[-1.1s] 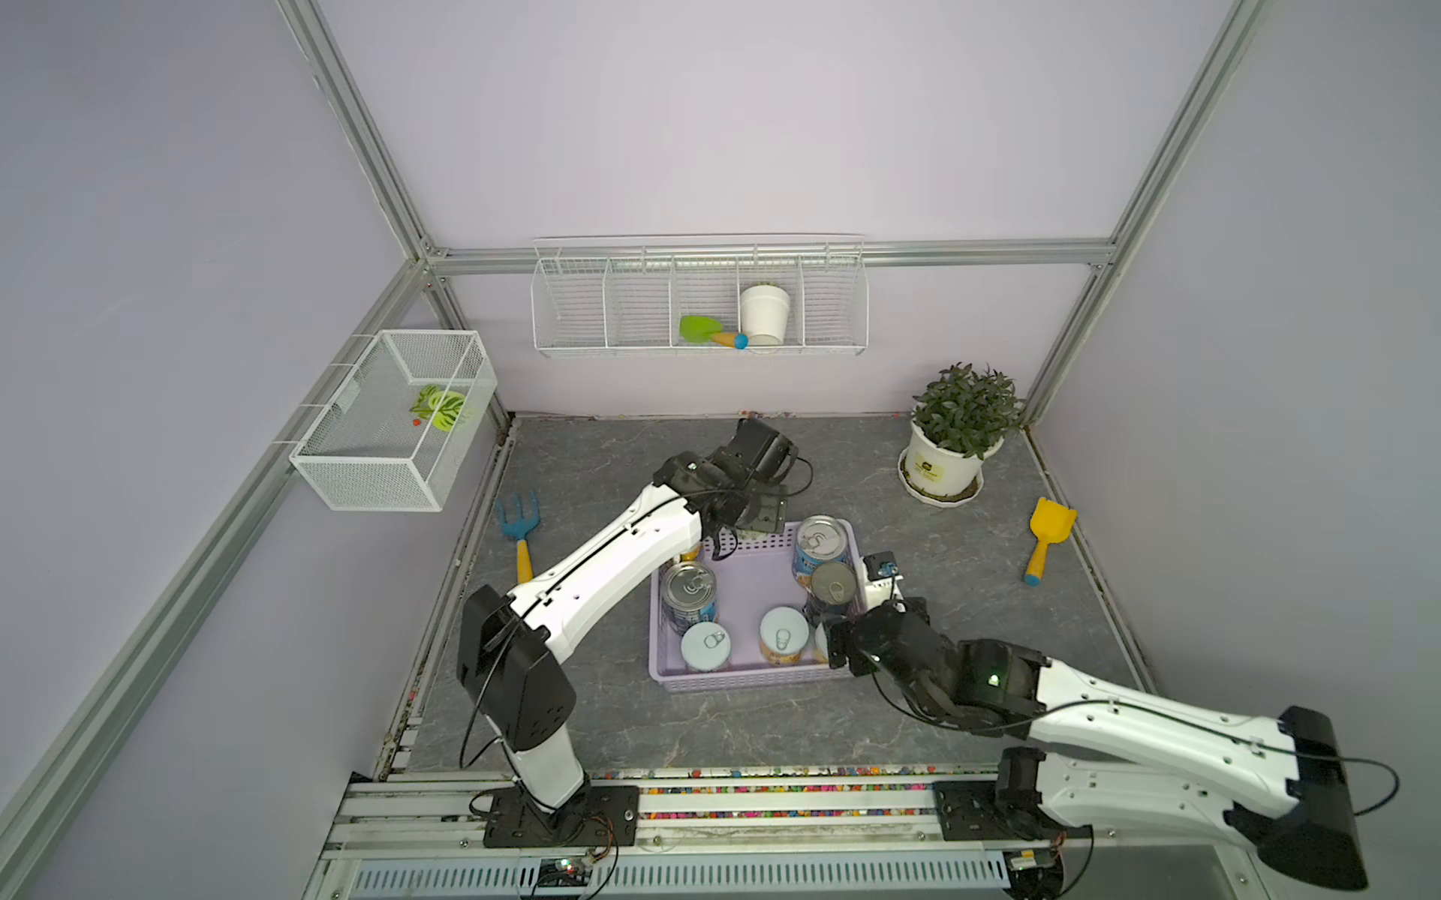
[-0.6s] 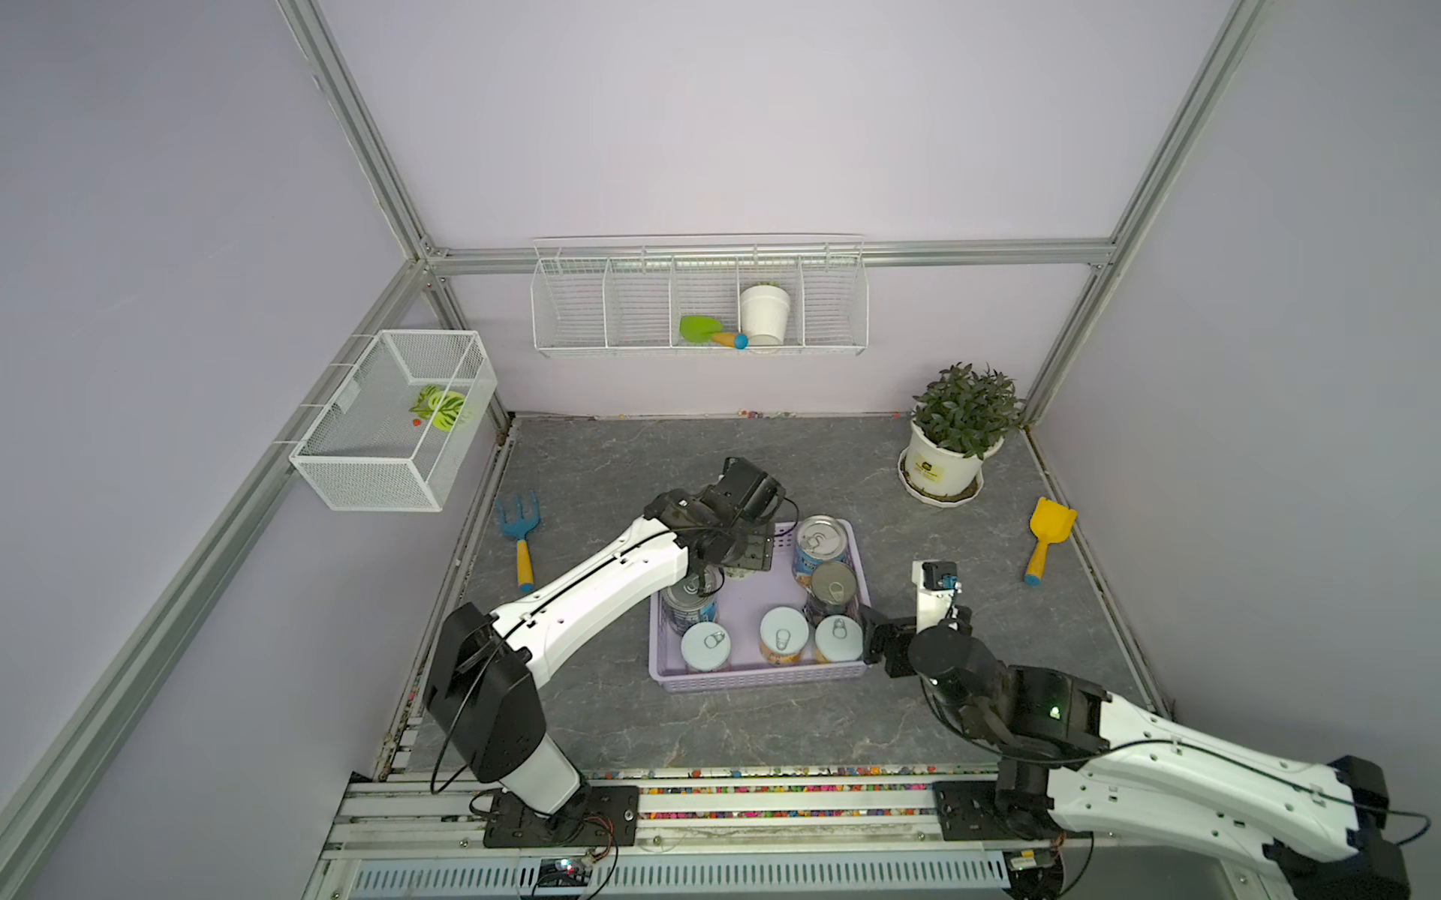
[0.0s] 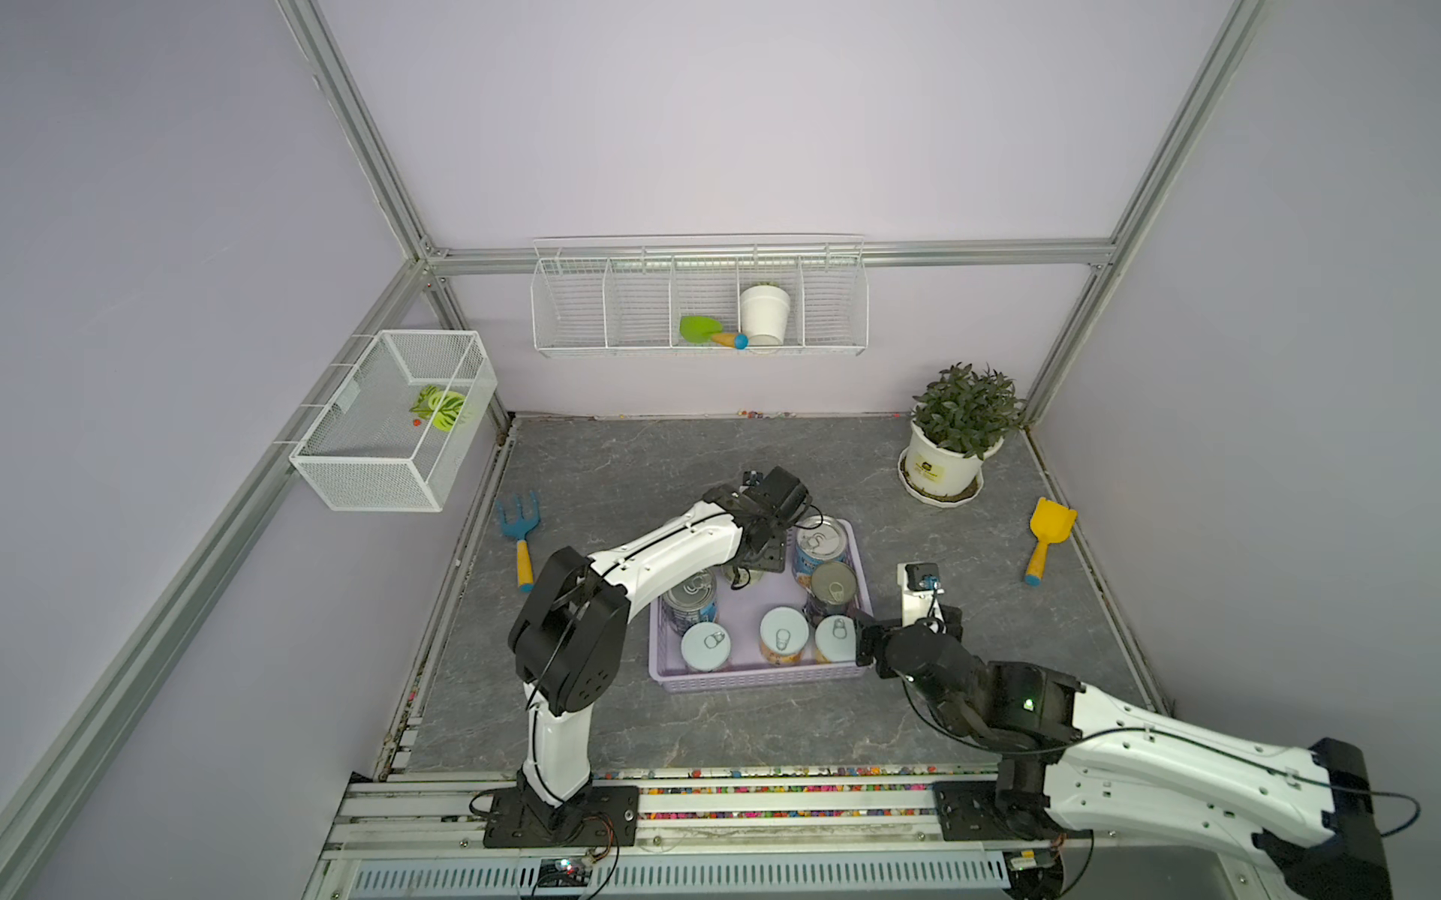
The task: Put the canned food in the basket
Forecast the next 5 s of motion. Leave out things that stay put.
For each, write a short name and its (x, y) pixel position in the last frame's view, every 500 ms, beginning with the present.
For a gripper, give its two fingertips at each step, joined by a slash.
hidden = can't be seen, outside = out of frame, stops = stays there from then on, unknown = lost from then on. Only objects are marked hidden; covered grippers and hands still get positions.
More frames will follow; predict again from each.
left gripper: (723, 565)/(763, 569) (723, 565)/(763, 569) (723, 562)/(765, 567) (705, 532)/(765, 538) (617, 468)/(671, 472) (525, 548)/(588, 541) (516, 560)/(581, 543) (516, 547)/(582, 531) (517, 542)/(585, 526) stops
right gripper: (860, 650)/(910, 637) (856, 652)/(905, 637) (849, 652)/(901, 637) (861, 611)/(917, 607) (910, 551)/(977, 558) (942, 563)/(1017, 567) (948, 557)/(1020, 564) (938, 547)/(1007, 551) (936, 538)/(1004, 542) stops

